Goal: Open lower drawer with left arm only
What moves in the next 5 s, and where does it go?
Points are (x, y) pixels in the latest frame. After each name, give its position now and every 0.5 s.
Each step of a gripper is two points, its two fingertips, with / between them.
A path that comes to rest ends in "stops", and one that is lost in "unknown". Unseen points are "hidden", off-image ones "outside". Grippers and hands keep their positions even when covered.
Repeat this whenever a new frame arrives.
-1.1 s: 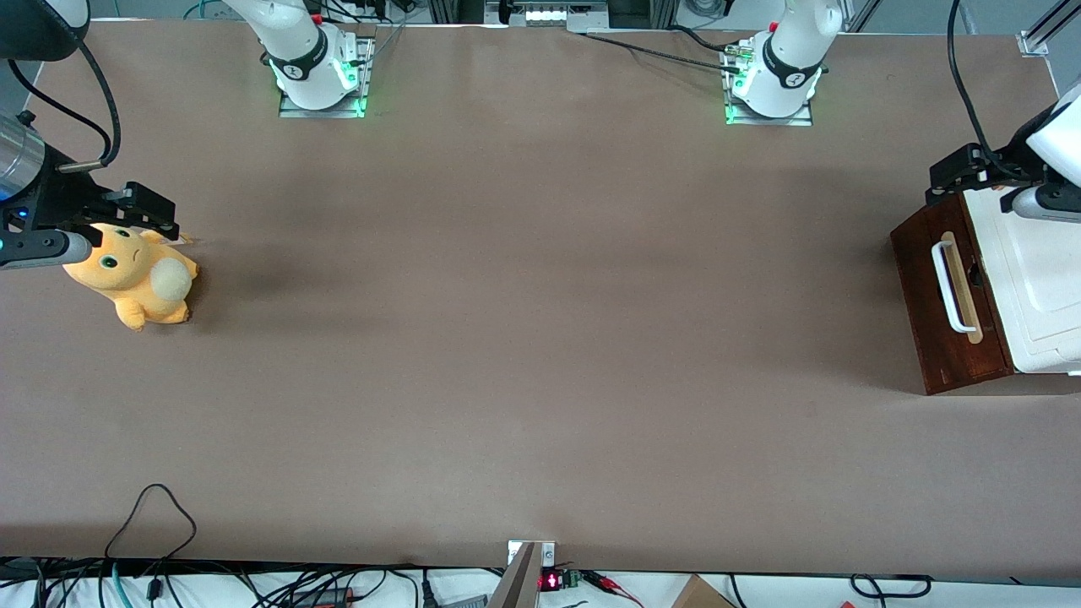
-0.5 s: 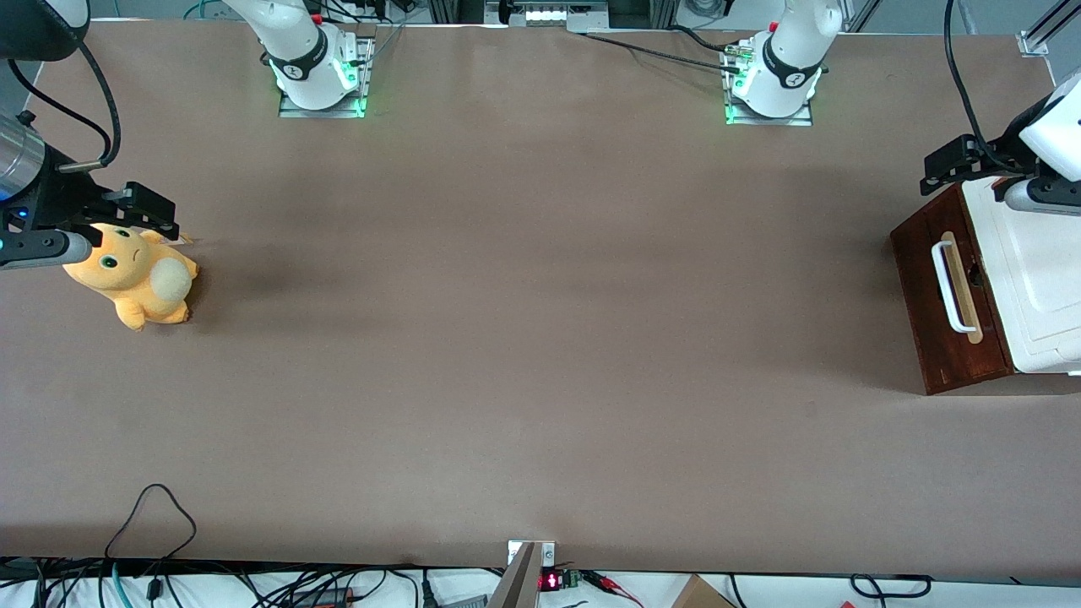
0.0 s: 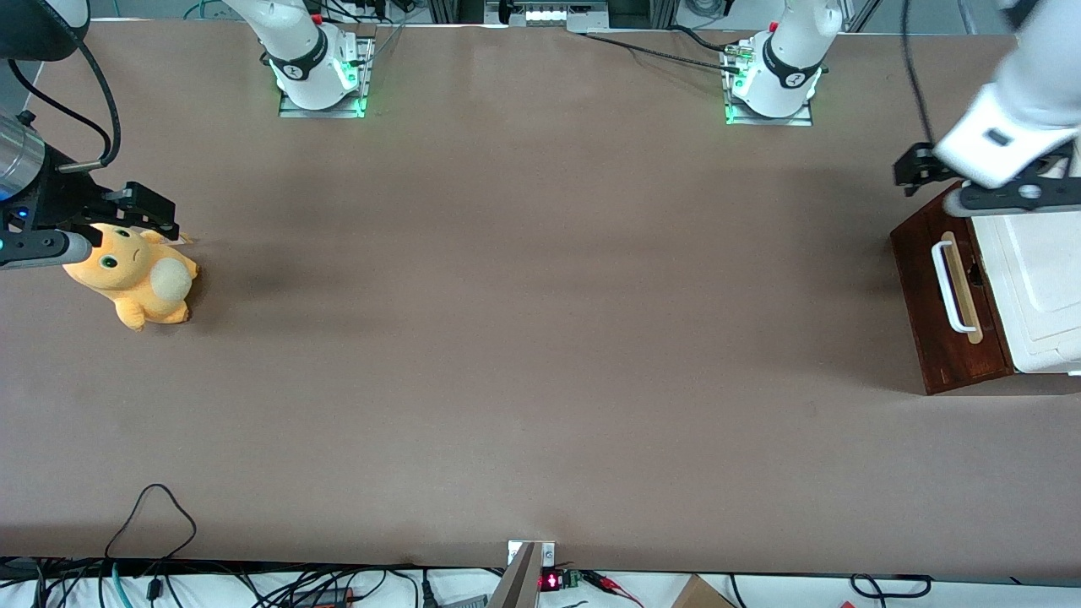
gripper: (911, 190)/(990, 185) (874, 213)/(941, 190) (868, 216)/(924, 199) (884, 222)/(938, 208) (901, 243)/(939, 226) (923, 275)/(960, 263) (923, 280)/(955, 271) (935, 280)/(963, 272) (949, 282)/(970, 276) stops

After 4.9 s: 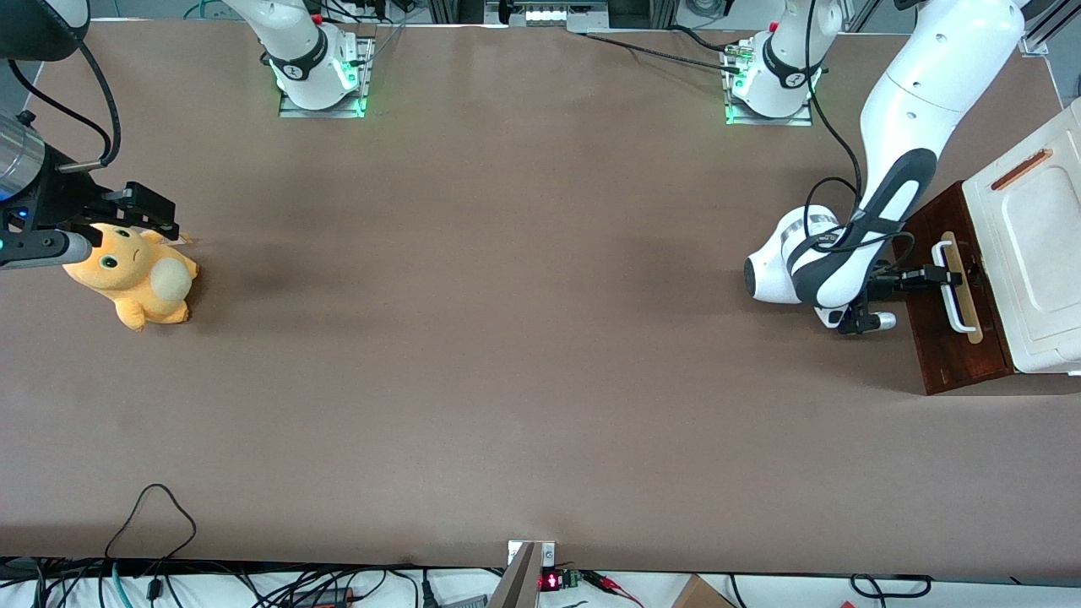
wooden drawer with white handle: (1017, 285) (1017, 285) (1017, 285) (1014, 285) (992, 287) (962, 290) (948, 291) (937, 292) stops
gripper: (949, 283)/(966, 279) (953, 283)/(969, 279) (962, 282)/(969, 280) (960, 282)/(967, 280) (936, 286)/(943, 284) (907, 289)/(914, 287) (868, 300)/(880, 297) (842, 305)/(885, 299) (834, 277)/(899, 268) (878, 239)/(946, 237) (867, 240)/(934, 241)

